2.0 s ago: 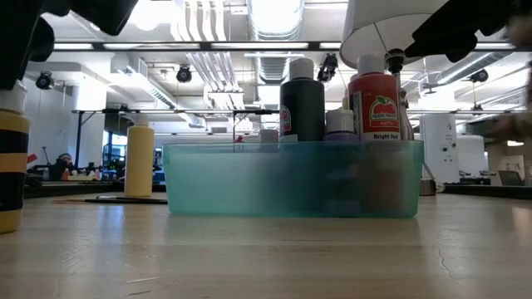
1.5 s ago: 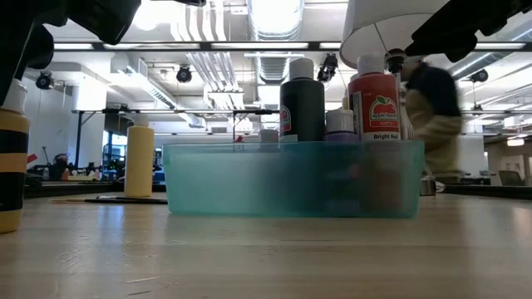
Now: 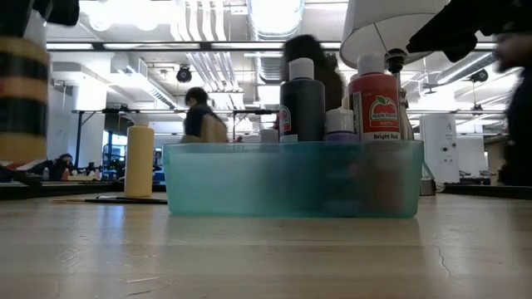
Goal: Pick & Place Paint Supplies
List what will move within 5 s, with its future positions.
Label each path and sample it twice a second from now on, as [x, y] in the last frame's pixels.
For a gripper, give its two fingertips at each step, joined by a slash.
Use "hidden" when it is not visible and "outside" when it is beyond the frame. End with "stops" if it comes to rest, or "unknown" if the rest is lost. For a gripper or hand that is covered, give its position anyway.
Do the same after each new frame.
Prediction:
yellow paint bottle with black stripes: [20, 90] [62, 39] [128, 10] [208, 7] [242, 5] [240, 6] [237, 7] [240, 7] stops
robot's left gripper: [17, 44]/[8, 25] outside outside outside outside outside outside outside outside outside outside
robot's right gripper: [401, 57]/[399, 62] [389, 28]/[384, 37] [354, 2]/[347, 20] outside outside/[268, 6] outside/[231, 16] outside/[222, 23] [208, 0]/[215, 29] [219, 24]/[227, 56] [221, 31]/[227, 57] [224, 39]/[226, 48]

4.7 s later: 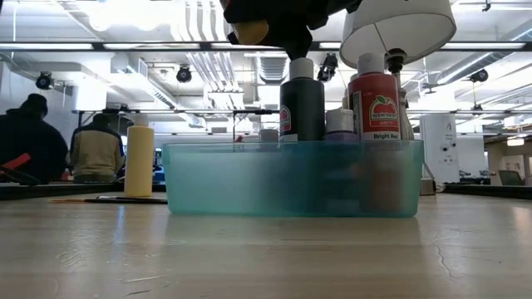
yellow paint bottle with black stripes: [242, 8] [242, 9] [254, 10] [258, 5] [259, 4] [260, 3] [261, 2] [261, 2] [262, 2] [262, 2] [250, 2]
robot's right gripper: [222, 35]/[226, 53] [224, 39]/[227, 50] [238, 38]/[240, 48] [235, 19]/[236, 31] [236, 16]/[237, 28] [236, 12]/[236, 25] [235, 4]/[234, 17] [235, 4]/[235, 18] [236, 6]/[235, 20] stops

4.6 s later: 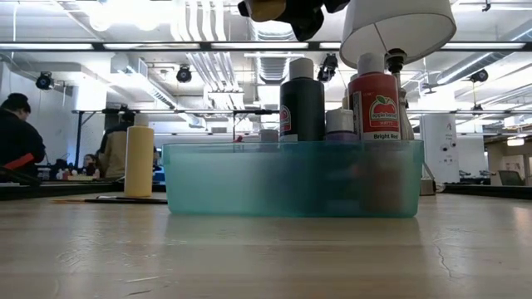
yellow paint bottle with black stripes: [262, 2] [246, 2] [231, 13] [230, 49] [239, 96] [250, 129] [268, 160] stops
robot's left gripper: outside outside outside [241, 15]/[238, 4] [242, 73]/[241, 65] [250, 110]/[250, 104] [272, 137]/[274, 134] [272, 142]/[275, 137] [271, 124]/[274, 116] [233, 50]/[232, 36] [199, 24]/[203, 14]
robot's right gripper: [237, 8]/[236, 21] [239, 8]/[237, 26] [314, 10]/[305, 38] outside/[373, 30] outside/[385, 31] outside/[386, 30] outside/[387, 29] outside/[386, 31] outside/[386, 33] [404, 6]/[384, 39] [395, 8]/[380, 34]

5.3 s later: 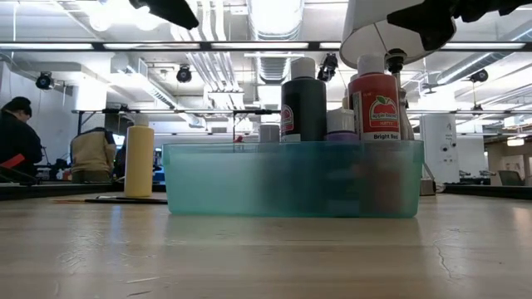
pale yellow paint bottle: [140, 158] [140, 158] [140, 158] [140, 158] [140, 158] [140, 158] [140, 158] [143, 155] [154, 142] [166, 130] [181, 100]
robot's left gripper: [192, 28]/[198, 25] [184, 36]/[191, 37] [172, 56]/[182, 58] [157, 87]/[169, 90] [143, 92]/[155, 93] [126, 97]/[140, 98] [134, 113]/[147, 114] [139, 120]/[152, 120] [143, 120]/[151, 120] [159, 101]/[166, 100] [187, 62]/[191, 56]

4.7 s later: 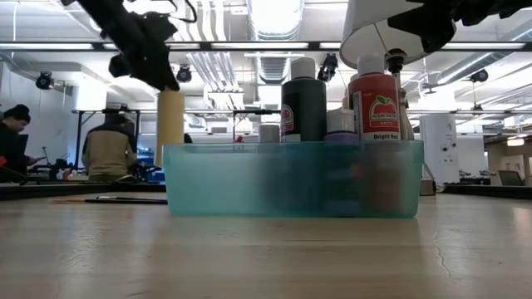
pale yellow paint bottle: [170, 125] [188, 83] [205, 56] [214, 85] [224, 114] [232, 138] [239, 148] [244, 150] stops
robot's left gripper: [171, 90]/[177, 87] [197, 41]/[199, 32] [205, 10]/outside [225, 28]/[221, 15] [228, 60]/[226, 54] [229, 97]/[231, 94] [242, 107]/[244, 103] [245, 109]/[248, 105] [241, 102]/[245, 95] [230, 69]/[233, 56] outside

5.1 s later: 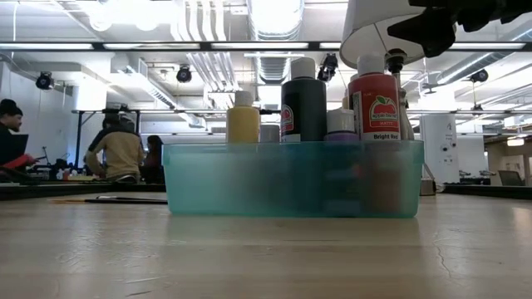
purple paint bottle: hidden hidden hidden hidden hidden hidden hidden hidden hidden [64, 40] [222, 42]

